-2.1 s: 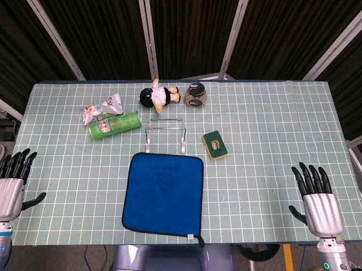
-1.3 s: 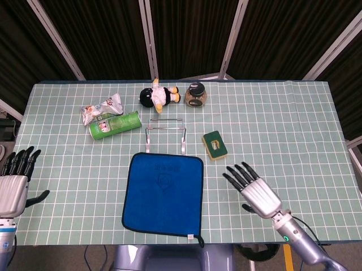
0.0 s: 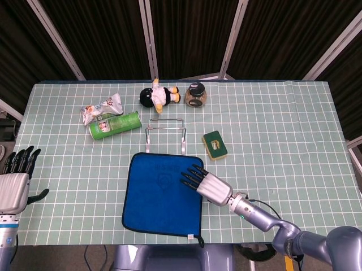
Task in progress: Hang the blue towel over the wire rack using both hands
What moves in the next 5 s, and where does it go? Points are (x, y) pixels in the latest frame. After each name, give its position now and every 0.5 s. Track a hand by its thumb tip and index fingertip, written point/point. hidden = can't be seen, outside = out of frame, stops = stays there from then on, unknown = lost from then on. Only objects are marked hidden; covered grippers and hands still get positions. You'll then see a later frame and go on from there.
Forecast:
left robot hand: (49, 190)/(40, 149) (48, 189)/(39, 148) (48, 189)/(39, 148) (48, 188)/(39, 148) (48, 188)/(39, 148) (48, 189)/(40, 148) (49, 189)/(41, 148) (65, 186)/(65, 149) (101, 184)/(114, 163) (125, 191)/(139, 177) (127, 192)/(140, 179)
right robot hand: (206, 199)/(180, 180) (201, 198)/(175, 181) (197, 196)/(172, 180) (196, 196)/(171, 181) (195, 196)/(173, 183) (191, 194)/(175, 186) (189, 193)/(181, 189) (188, 192)/(183, 189) (189, 191)/(183, 188) (191, 191)/(185, 187) (192, 192)/(186, 187)

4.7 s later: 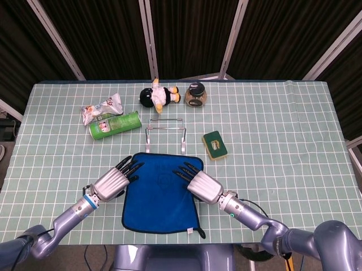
blue towel: (162, 193) (163, 193) (163, 193) (163, 193) (163, 192) (161, 183) (156, 160) (153, 136) (154, 131) (156, 134) (157, 134)
left robot hand: (124, 191)/(139, 177) (129, 192)/(141, 180) (133, 191)/(143, 181) (135, 190)/(144, 182) (137, 188)/(143, 182) (136, 175)/(141, 168) (130, 146)/(135, 139) (125, 122)/(129, 114) (124, 120)/(126, 113) (123, 126)/(125, 118) (125, 128)/(128, 120)
right robot hand: (191, 191)/(186, 187) (192, 192)/(186, 187) (191, 192)/(186, 187) (191, 192)/(185, 188) (189, 193)/(183, 188) (183, 183)/(176, 177) (177, 152)/(171, 145) (178, 124)/(172, 117) (185, 120)/(180, 113) (189, 126)/(185, 118) (191, 127)/(187, 120)

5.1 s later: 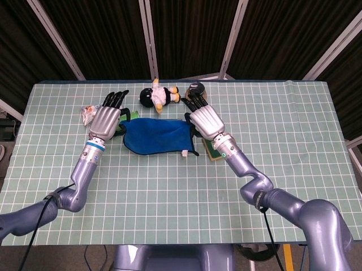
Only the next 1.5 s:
left robot hand: (126, 129)/(128, 121) (127, 131)/(130, 123) (126, 133)/(129, 106) (103, 136)/(102, 103)
right robot hand: (191, 128)/(187, 120) (194, 130)/(190, 123) (200, 137)/(190, 118) (214, 146)/(202, 118)

